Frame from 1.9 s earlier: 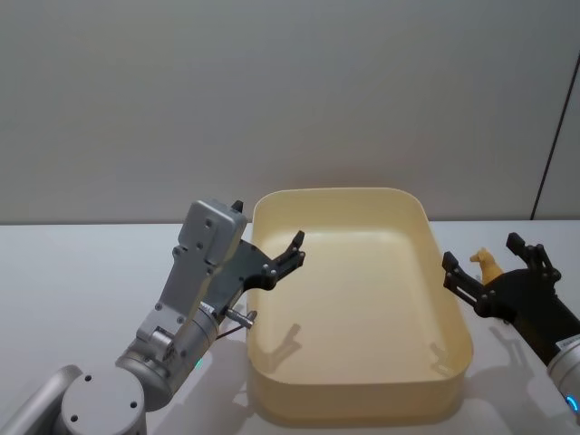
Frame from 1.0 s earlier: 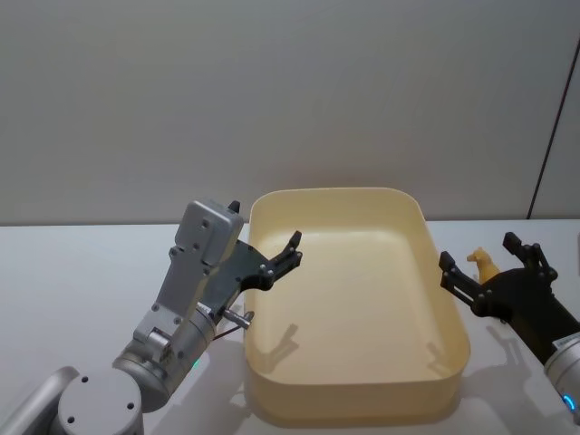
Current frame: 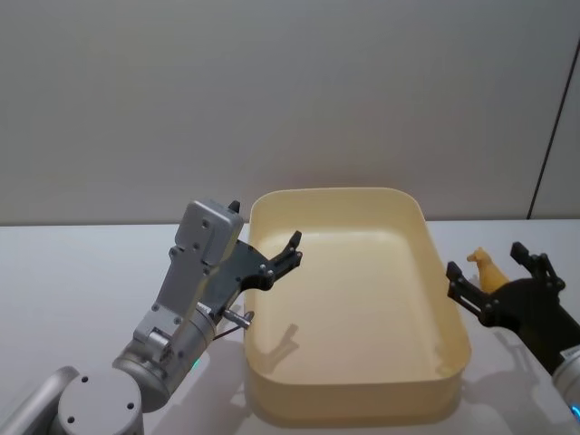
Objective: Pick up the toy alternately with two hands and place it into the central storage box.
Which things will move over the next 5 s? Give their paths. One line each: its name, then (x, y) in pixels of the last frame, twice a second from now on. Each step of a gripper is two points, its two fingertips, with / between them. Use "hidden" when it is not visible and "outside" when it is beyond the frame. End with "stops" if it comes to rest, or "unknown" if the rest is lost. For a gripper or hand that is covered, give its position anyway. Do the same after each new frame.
black panther toy: hidden hidden (554, 325) (554, 325) (554, 325) (553, 310) (553, 272) (552, 234) (513, 194) (449, 183) (405, 242)
robot's right gripper: (452, 264)/(513, 245) (490, 283)/(554, 265) (527, 301)/outside (546, 327)/outside (531, 329)/outside (526, 322)/(561, 313) (538, 305)/(555, 301) (546, 249)/(564, 245) (507, 184)/(524, 179) (432, 181)/(447, 175) (383, 215)/(400, 207)

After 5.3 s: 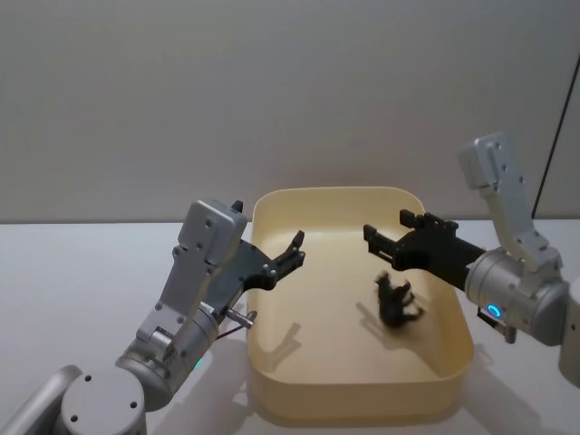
yellow cow toy: hidden hidden (495, 285) (495, 285) (495, 285) (493, 285) (488, 283) (484, 281) (480, 252) (476, 216) (451, 199)
robot's right gripper: (366, 226)/(396, 212) (364, 232)/(413, 211) (431, 233)/(484, 216) (479, 252)/(537, 236) (489, 278)/(546, 263) (478, 283)/(533, 269) (462, 285)/(512, 272) (465, 284)/(493, 276) (475, 273)/(494, 267) (479, 222)/(499, 216) (439, 192)/(458, 183)

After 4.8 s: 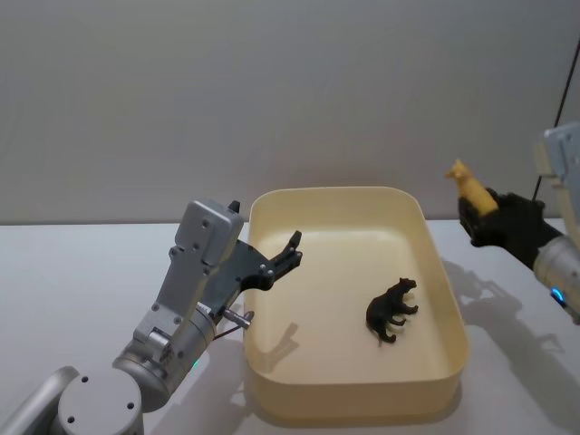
black panther toy: (391, 310) (391, 310) (396, 315) (400, 319) stops
yellow cow toy: (474, 194) (416, 206) (338, 229) (301, 240) stops
robot's left gripper: (233, 206)/(291, 234) (233, 206)/(291, 234) (233, 206)/(291, 234) (233, 206)/(291, 234) (224, 207)/(283, 232) (169, 228)/(230, 246) (168, 244)/(223, 268) (176, 258)/(225, 283) (160, 263)/(209, 281) (167, 277)/(212, 296) (177, 286)/(204, 297)
robot's right gripper: (461, 198)/(481, 191) (404, 200)/(421, 191) (364, 218)/(395, 199) (386, 203)/(432, 178) (437, 186)/(488, 165) (454, 181)/(507, 161) (460, 180)/(513, 160) stops

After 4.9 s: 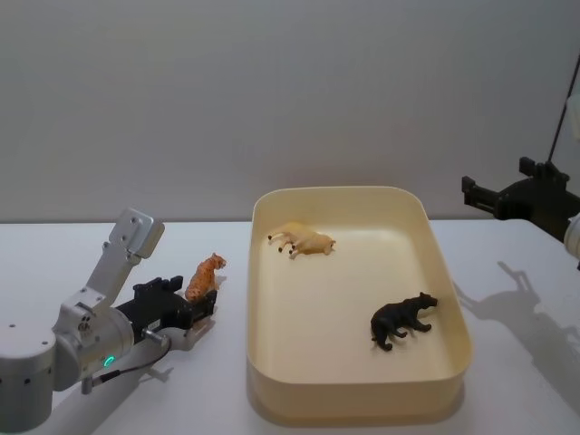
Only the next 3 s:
orange tiger toy: (200, 290) (199, 281) (217, 244) (234, 207) (257, 197) (288, 228) (319, 259)
robot's left gripper: (175, 284)/(206, 297) (183, 287)/(197, 292) (178, 238)/(192, 244) (203, 193)/(217, 200) (252, 186)/(264, 196) (294, 191)/(304, 203) (303, 185)/(325, 216)

